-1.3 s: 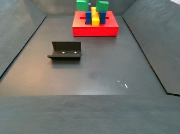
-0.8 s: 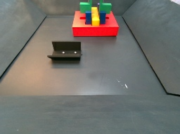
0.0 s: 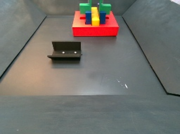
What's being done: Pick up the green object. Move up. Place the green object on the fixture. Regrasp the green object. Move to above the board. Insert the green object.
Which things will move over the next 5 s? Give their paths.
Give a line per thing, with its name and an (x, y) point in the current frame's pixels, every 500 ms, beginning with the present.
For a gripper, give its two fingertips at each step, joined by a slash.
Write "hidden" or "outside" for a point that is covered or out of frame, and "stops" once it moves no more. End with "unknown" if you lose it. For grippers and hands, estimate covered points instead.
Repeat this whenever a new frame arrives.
green arch-shaped block: (95, 4) (96, 7) (95, 7) (96, 6) (95, 5) (95, 5) (95, 5) (95, 7) (95, 8) (96, 8) (96, 9)
gripper: (91, 2)/(98, 2) (91, 5)/(98, 5) (91, 4)/(98, 5) (92, 2)/(99, 3) (92, 2)/(98, 2) (91, 2)/(98, 2) (90, 2)/(97, 3) (90, 4)/(97, 5) (91, 5)/(98, 5) (92, 5)/(98, 5) (92, 7)/(98, 7)

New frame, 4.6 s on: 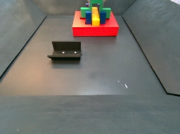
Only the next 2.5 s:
green arch-shaped block: (96, 8) (96, 9) (96, 9) (94, 11) (94, 15) (94, 17)
gripper: (92, 6)/(98, 6) (92, 7)/(98, 7) (92, 6)/(98, 7) (90, 9)/(97, 9) (90, 14)/(97, 14) (90, 16)/(96, 16)

